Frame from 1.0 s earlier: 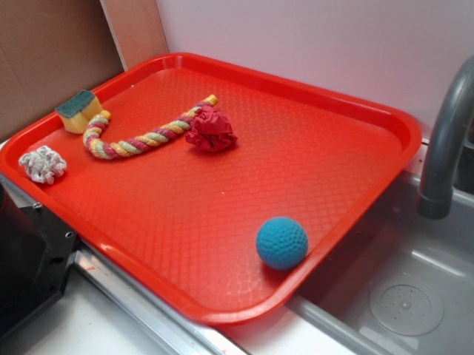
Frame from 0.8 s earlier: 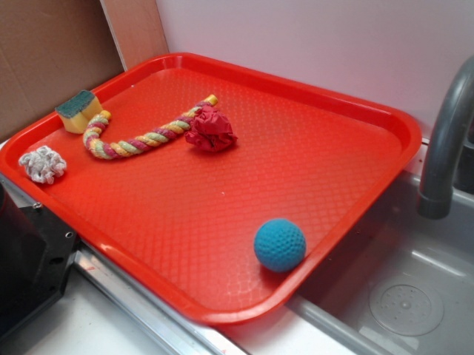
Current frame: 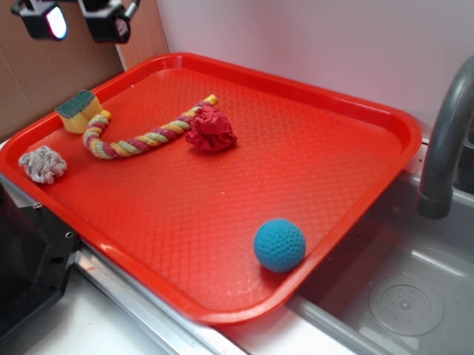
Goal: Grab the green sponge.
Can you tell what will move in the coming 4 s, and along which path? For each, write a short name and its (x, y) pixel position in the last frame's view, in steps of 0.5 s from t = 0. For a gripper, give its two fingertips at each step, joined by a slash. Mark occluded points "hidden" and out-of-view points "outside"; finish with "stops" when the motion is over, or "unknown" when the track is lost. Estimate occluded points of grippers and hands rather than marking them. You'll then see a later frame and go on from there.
green and yellow sponge: (79, 112) (79, 112) (79, 112) (90, 100) (101, 98) (95, 95) (91, 93) hidden hidden
robot's right gripper: (60, 38)/(111, 39) (43, 72)/(93, 66) (50, 101)/(98, 95) (78, 108)/(123, 111) (94, 106)/(123, 111) (100, 108)/(120, 111) (106, 68)/(125, 70) outside outside

